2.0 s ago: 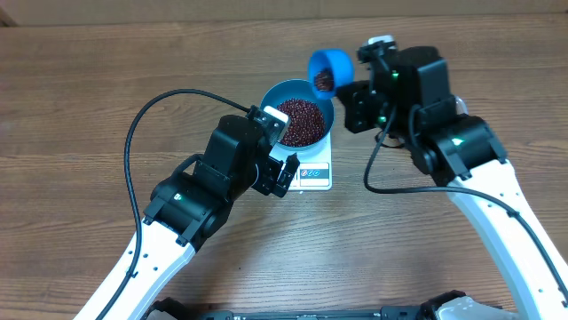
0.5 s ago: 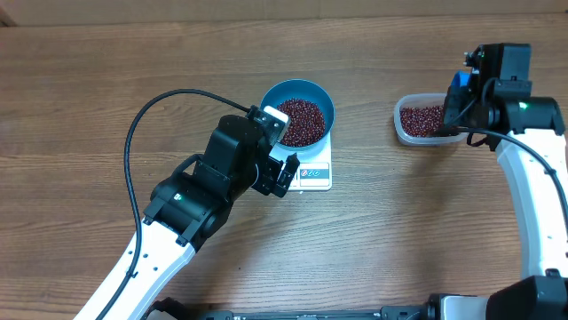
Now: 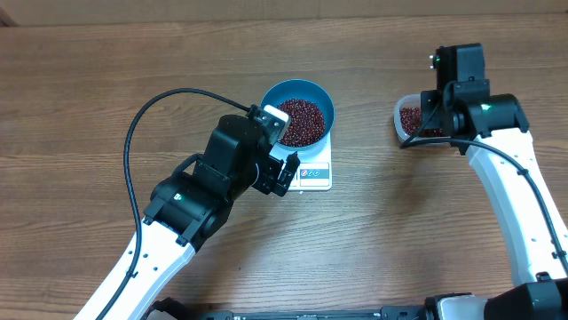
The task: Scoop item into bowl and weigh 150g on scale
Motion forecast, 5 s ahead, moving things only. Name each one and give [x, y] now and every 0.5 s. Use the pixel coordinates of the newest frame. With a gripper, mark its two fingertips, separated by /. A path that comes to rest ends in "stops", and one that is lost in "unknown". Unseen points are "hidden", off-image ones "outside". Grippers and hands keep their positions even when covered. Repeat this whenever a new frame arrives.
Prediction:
robot's right gripper: [449, 104]/[449, 104] [454, 103]/[454, 103] [434, 111]/[434, 111] [427, 113]/[427, 114] [416, 94]/[436, 132] [415, 98]/[444, 132] [402, 120]/[448, 134] [415, 128]/[464, 136] stops

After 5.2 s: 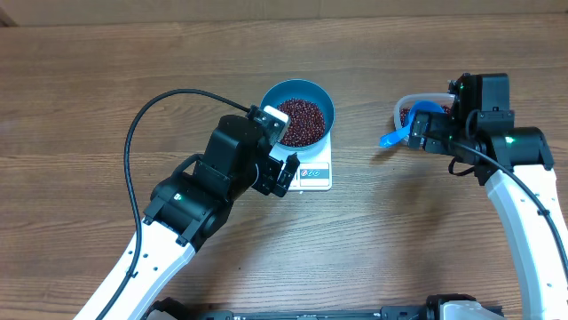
robot's left gripper: [250, 133]/[293, 157] [253, 136]/[295, 160] [260, 137]/[300, 159] [265, 134]/[304, 155] [264, 137]/[304, 155] [259, 146]/[300, 160] [259, 146]/[300, 160] [255, 153]/[296, 167] [256, 168]/[297, 181] [251, 180]/[294, 180] [251, 181]/[294, 179]

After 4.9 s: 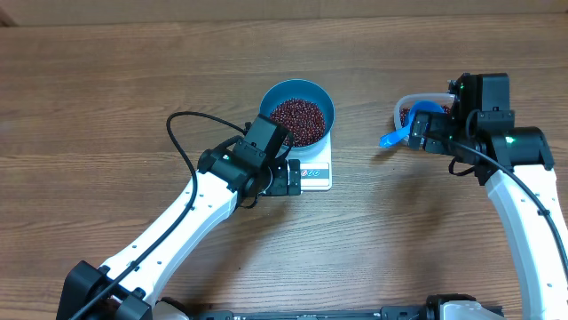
robot's left gripper: [251, 181]/[294, 179] [252, 177]/[295, 178] [252, 157]/[295, 165] [250, 153]/[293, 163] [248, 158]/[290, 168] [250, 170]/[293, 179] [244, 173]/[288, 183] [214, 181]/[257, 190] [182, 159]/[231, 171] [159, 167]/[212, 176] [159, 181]/[208, 187]

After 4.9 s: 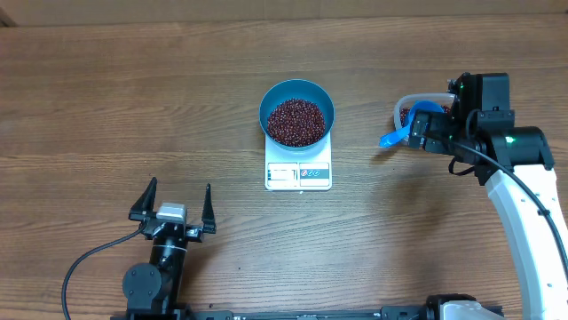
robot's right gripper: [415, 128]/[464, 135] [415, 128]/[464, 135] [415, 128]/[464, 135] [415, 128]/[464, 135] [415, 128]/[464, 135] [415, 128]/[464, 135] [415, 128]/[464, 135] [406, 112]/[452, 116] [404, 162]/[450, 154] [399, 182]/[442, 176] [404, 181]/[448, 175]

